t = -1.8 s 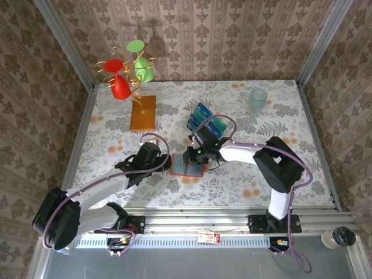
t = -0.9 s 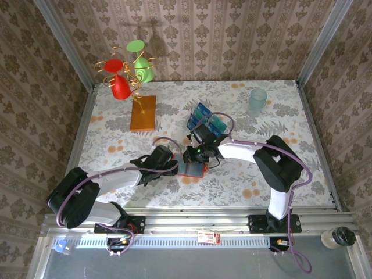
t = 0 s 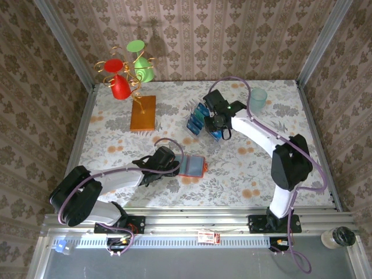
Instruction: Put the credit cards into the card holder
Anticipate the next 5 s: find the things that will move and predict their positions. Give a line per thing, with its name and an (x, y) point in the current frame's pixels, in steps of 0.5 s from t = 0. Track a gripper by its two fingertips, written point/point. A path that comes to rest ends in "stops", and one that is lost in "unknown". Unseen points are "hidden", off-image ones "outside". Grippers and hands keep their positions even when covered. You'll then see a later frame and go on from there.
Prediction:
blue credit card: (214, 133) (214, 133) (214, 132) (211, 130) (204, 133) (190, 156) (187, 159) (184, 161) (187, 157) stops
robot's right gripper: (210, 126)/(218, 124) (213, 128)/(219, 125) (214, 129)/(217, 128) (213, 126)/(213, 125) (205, 128)/(205, 128) (192, 154)/(192, 154) (190, 158)/(190, 158) (186, 158)/(186, 158) (186, 158)/(186, 158) (193, 154)/(193, 154) (190, 157)/(190, 157)

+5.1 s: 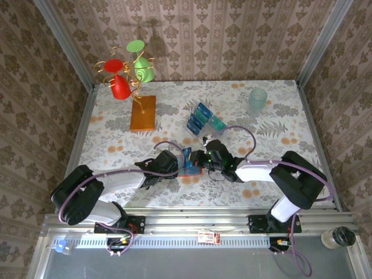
blue credit card: (188, 158) (188, 159) (188, 160) (188, 161) (187, 163) (187, 164) (187, 165) (187, 165) (186, 165) (184, 166) (182, 166)
robot's right gripper: (190, 156)/(190, 156) (191, 156)/(191, 156) (191, 158)/(191, 158) (191, 160)/(191, 160) (191, 161)/(191, 161) (191, 163)/(191, 163) (191, 165)/(191, 165) (190, 165)/(190, 165) (187, 164)/(190, 165) (190, 157)/(190, 157) (187, 164)/(187, 164)

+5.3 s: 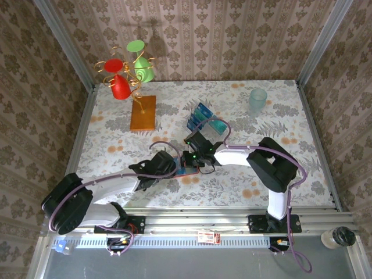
blue credit card: (180, 166) (178, 166) (178, 166) (179, 166) (179, 166) (177, 167) (174, 167) (175, 167) (174, 167) (174, 167) (171, 166)
robot's left gripper: (156, 165)/(171, 165) (147, 166)/(162, 164) (147, 168)/(161, 166) (147, 167)/(162, 166) (148, 166)/(162, 166) (148, 166)/(163, 165) (149, 165)/(163, 164) (150, 164)/(165, 163) (147, 167)/(161, 166) stops

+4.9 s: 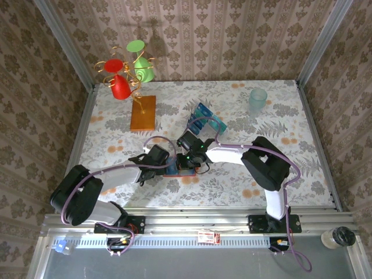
robot's left gripper: (149, 166)/(161, 165) (149, 166)/(161, 165) (148, 165)/(162, 164) (148, 166)/(162, 165) (149, 167)/(163, 166) (150, 167)/(164, 167) (151, 167)/(165, 167) (149, 164)/(164, 163) (155, 158)/(170, 157) stops
robot's right gripper: (179, 167)/(179, 167) (178, 167)/(178, 167) (182, 168)/(182, 168) (186, 164)/(186, 164) (185, 164)/(185, 164) (183, 165)/(183, 165) (182, 165)/(182, 165) (185, 159)/(186, 159) (191, 160)/(196, 159) (197, 162)/(207, 160) (202, 164)/(206, 164)

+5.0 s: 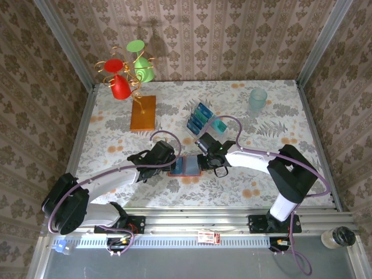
robot's left gripper: (156, 159)/(171, 159) (158, 160)/(172, 160) (164, 158)/(178, 158) (169, 162)/(183, 163) (171, 162)/(185, 164) (173, 163)/(188, 164) (174, 164)/(186, 165) (174, 163)/(186, 165) (174, 163)/(186, 165) (173, 161)/(187, 163) (159, 157)/(173, 157)
robot's right gripper: (202, 164)/(206, 164) (209, 164)/(209, 164) (204, 155)/(207, 155) (198, 159)/(198, 159) (198, 161)/(198, 161) (196, 161)/(196, 161) (196, 160)/(196, 160) (196, 157)/(201, 158) (194, 158)/(198, 159) (190, 157)/(195, 158) (179, 153)/(187, 154)

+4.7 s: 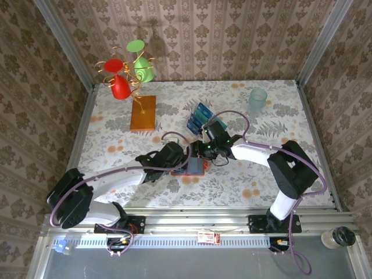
blue credit card: (193, 128) (193, 128) hidden hidden (193, 128) (193, 128) (193, 128) (192, 128) (191, 127) (187, 121) (194, 144)
robot's left gripper: (169, 157)/(183, 158) (153, 159)/(168, 158) (152, 158)/(167, 157) (152, 158)/(167, 157) (153, 159)/(168, 158) (152, 159)/(167, 158) (153, 158)/(168, 157) (153, 158)/(169, 157) (153, 158)/(169, 157) (153, 158)/(169, 157) (155, 160)/(171, 160)
robot's right gripper: (187, 154)/(195, 155) (173, 154)/(182, 155) (171, 161)/(180, 162) (175, 153)/(184, 154) (191, 121)/(199, 121) (192, 122)/(197, 120) (193, 126)/(197, 124) (194, 125)/(196, 124) (192, 126)/(192, 126) (187, 119)/(187, 119) (198, 144)/(198, 144)

